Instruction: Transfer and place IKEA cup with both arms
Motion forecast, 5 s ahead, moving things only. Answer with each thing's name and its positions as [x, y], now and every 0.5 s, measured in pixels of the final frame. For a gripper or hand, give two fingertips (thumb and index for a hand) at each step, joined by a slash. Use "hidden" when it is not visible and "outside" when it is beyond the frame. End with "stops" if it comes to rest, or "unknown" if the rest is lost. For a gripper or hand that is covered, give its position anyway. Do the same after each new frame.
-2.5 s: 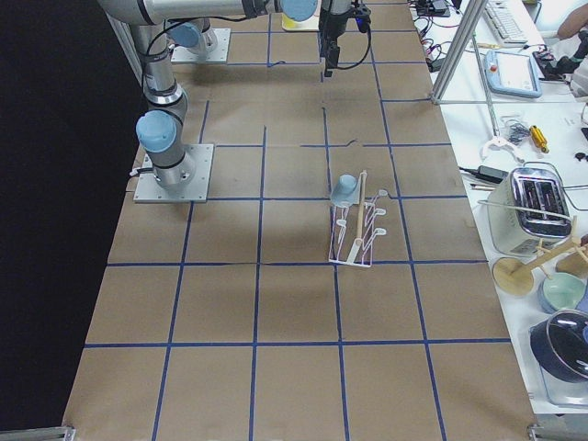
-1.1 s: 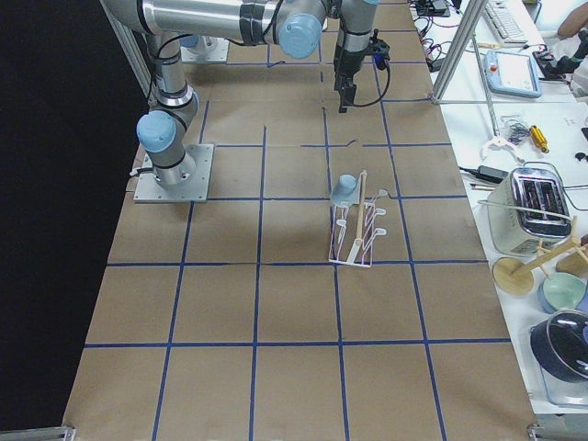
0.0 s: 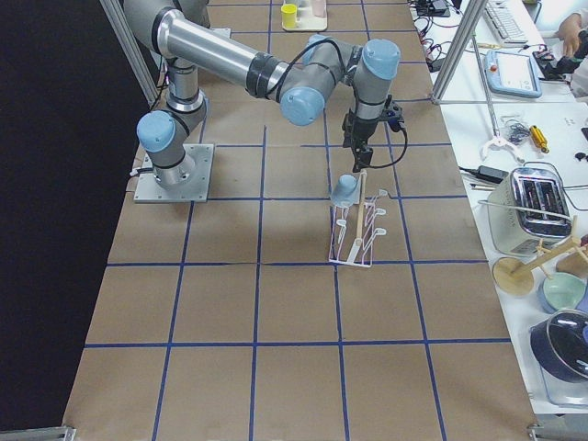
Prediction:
light blue cup: [345, 189] [344, 190] [344, 191] [343, 188] [342, 174] [340, 159] [339, 150] hidden hidden hidden hidden
human hand: [573, 51]/[565, 53] [569, 52]/[560, 53] [566, 53]/[556, 52] stops
robot's right gripper: [347, 149]/[356, 172] [343, 166]/[351, 188] [339, 173]/[347, 194] [343, 177]/[349, 194] [348, 176]/[354, 191] [352, 160]/[358, 175] [332, 118]/[336, 136] [315, 59]/[314, 81] [315, 28]/[311, 48] [314, 8]/[310, 25] outside/[307, 12]

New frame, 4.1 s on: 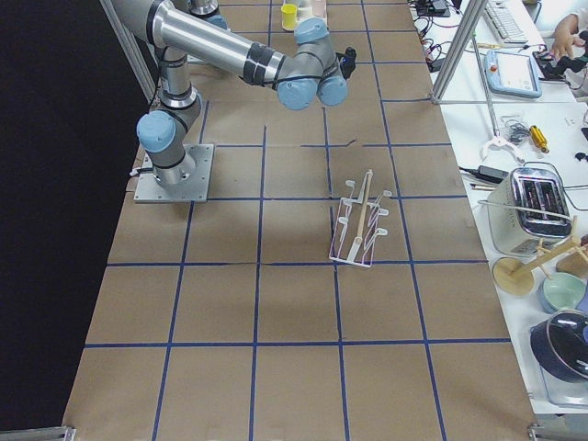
robot's left gripper: outside outside outside outside outside outside outside outside outside [304, 1]/[304, 1] outside
robot's right gripper: [315, 27]/[311, 46] [314, 5]/[310, 22] outside/[307, 11] outside/[306, 10] outside/[306, 11] outside/[307, 12] outside/[307, 16] outside/[316, 23] [330, 41]/[326, 70] [346, 100]/[353, 125] [366, 130]/[387, 145]

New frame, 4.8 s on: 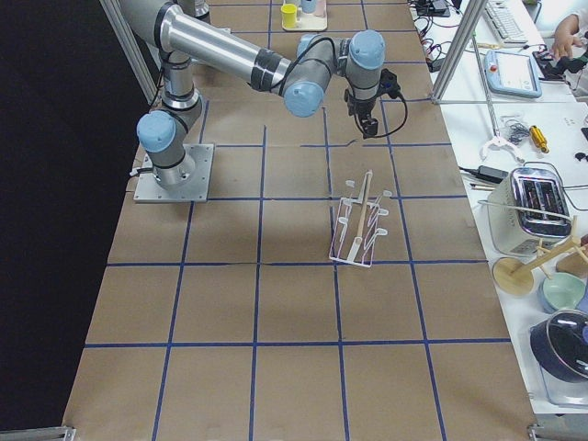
robot's left gripper: outside/[311, 0] [316, 1]/[316, 1] [314, 9]/[314, 10] [312, 14]/[312, 15] [311, 14]/[312, 18] [312, 2]/[314, 14] outside/[311, 2] outside outside stops
robot's right gripper: [357, 119]/[373, 138] [367, 134]/[386, 148] [340, 104]/[347, 125] [318, 64]/[316, 83] [316, 53]/[312, 70] [319, 56]/[314, 74] [319, 54]/[315, 72] [321, 54]/[317, 73] [326, 56]/[322, 74] stops

